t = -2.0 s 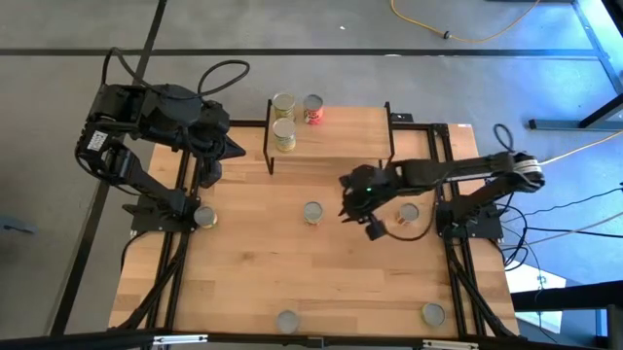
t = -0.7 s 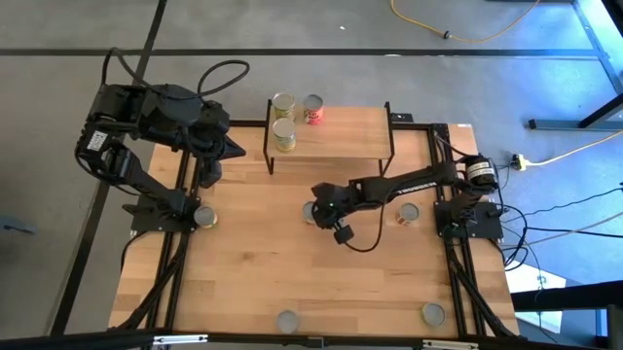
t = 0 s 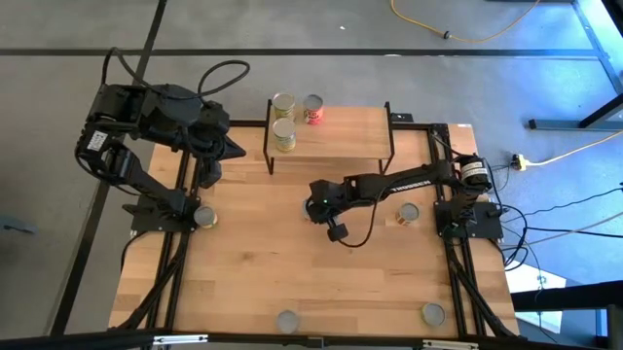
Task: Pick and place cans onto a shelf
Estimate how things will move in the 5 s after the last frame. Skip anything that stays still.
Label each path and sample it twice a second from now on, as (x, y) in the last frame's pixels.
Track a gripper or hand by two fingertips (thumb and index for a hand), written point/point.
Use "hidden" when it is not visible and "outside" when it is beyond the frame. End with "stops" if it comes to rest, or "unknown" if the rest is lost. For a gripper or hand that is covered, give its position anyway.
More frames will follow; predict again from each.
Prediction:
red and green labeled can: (312, 209) (309, 204) (309, 191) (313, 160) (315, 141) stops
robot's left gripper: (245, 154)/(245, 154) (245, 154)/(245, 154) (245, 154)/(245, 154) (245, 154)/(245, 154) (245, 154)/(245, 154) (245, 154)/(245, 154) (245, 154)/(245, 154) (245, 154)/(245, 154) (245, 154)/(245, 154) (242, 171)/(242, 171) (252, 204)/(252, 204)
robot's right gripper: (312, 218)/(312, 217) (309, 213)/(309, 212) (309, 197)/(309, 197) (315, 158)/(315, 157) (313, 146)/(313, 146) (310, 144)/(310, 143) (311, 144)/(311, 141) (312, 143)/(312, 139) (313, 136)/(313, 132) (338, 156)/(337, 152) (382, 172)/(380, 168)

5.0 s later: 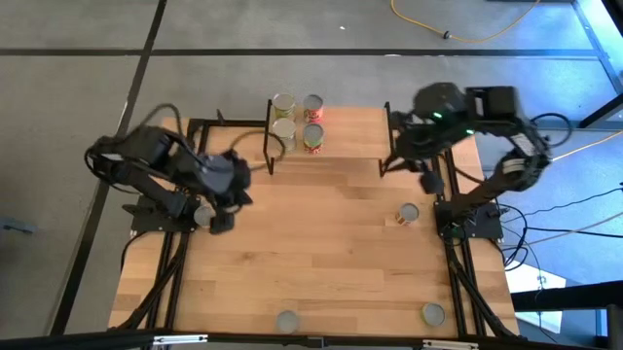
robot's left gripper: (252, 204)/(252, 204) (271, 249)/(271, 249) (258, 267)/(258, 267) (254, 272)/(254, 272) (263, 257)/(263, 257) stops
robot's right gripper: (382, 172)/(380, 168) (419, 199)/(417, 195) (419, 206)/(418, 202) (412, 203)/(414, 200) (406, 216)/(408, 214) (403, 217)/(405, 215) (403, 216)/(405, 214) (400, 218)/(402, 215) (400, 219)/(402, 216) (395, 227)/(396, 224) (391, 225)/(392, 222)

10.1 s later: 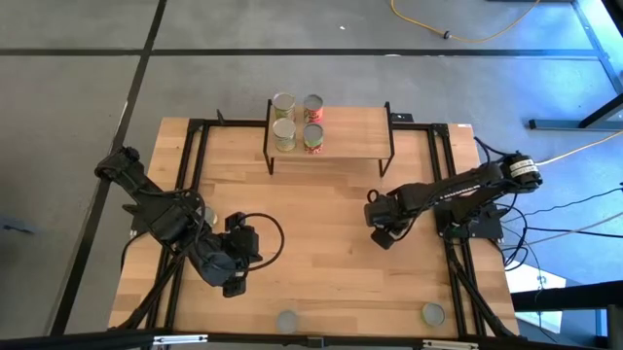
robot's left gripper: (262, 260)/(262, 260) (262, 261)/(262, 261) (274, 241)/(274, 241) (284, 209)/(284, 209) (286, 202)/(286, 202) (286, 204)/(286, 204) (286, 204)/(286, 204) (286, 195)/(286, 195) stops
robot's right gripper: (393, 229)/(393, 228) (397, 228)/(397, 228) (391, 205)/(391, 205) (373, 153)/(373, 153) (354, 140)/(354, 140) (354, 141)/(355, 137) (357, 126)/(358, 122) (365, 152)/(365, 152) (355, 146)/(355, 146) (355, 143)/(355, 143) (362, 132)/(362, 132)

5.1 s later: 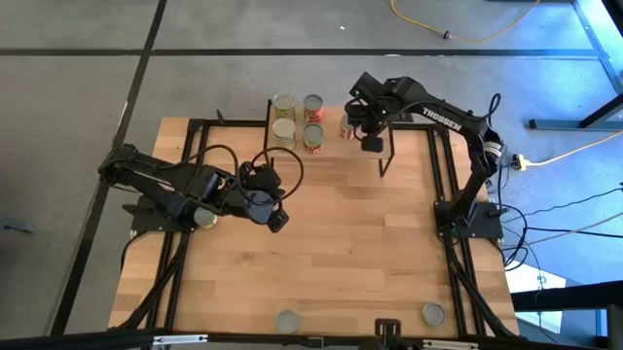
red and white labeled can: (349, 126) (343, 122) (342, 122) (340, 120) stops
hand on the right: outside (394, 348)/(399, 342) outside (383, 348)/(387, 343) (382, 347)/(386, 336) outside outside outside outside outside outside
robot's left gripper: (285, 192)/(285, 192) (285, 192)/(285, 192) (285, 192)/(285, 192) (285, 192)/(285, 192) (284, 192)/(284, 192) (256, 208)/(256, 208) (226, 208)/(229, 210) (203, 221)/(205, 223) (207, 220)/(209, 223) stops
robot's right gripper: (362, 131)/(362, 131) (352, 126)/(352, 125) (351, 140)/(351, 140) (344, 134)/(344, 133) (348, 135)/(347, 134) (352, 154)/(352, 153) (356, 158)/(356, 158) (352, 169)/(352, 169) stops

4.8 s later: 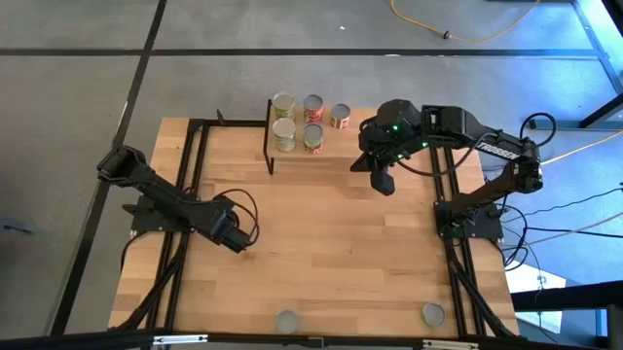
robot's left gripper: (207, 220)/(210, 222) (207, 218)/(210, 219) (207, 220)/(209, 221) (219, 228)/(219, 228) (254, 236)/(254, 236) (296, 232)/(296, 232) (308, 249)/(308, 250) (307, 251)/(308, 255) (309, 225)/(311, 229) (280, 186)/(282, 190) (254, 189)/(255, 194)
robot's right gripper: (351, 170)/(351, 170) (351, 170)/(351, 170) (351, 170)/(351, 170) (351, 170)/(351, 170) (351, 170)/(351, 170) (364, 176)/(364, 175) (378, 174)/(378, 173) (379, 174)/(379, 173) (381, 176)/(381, 175) (366, 193)/(365, 193) (332, 215)/(332, 214)

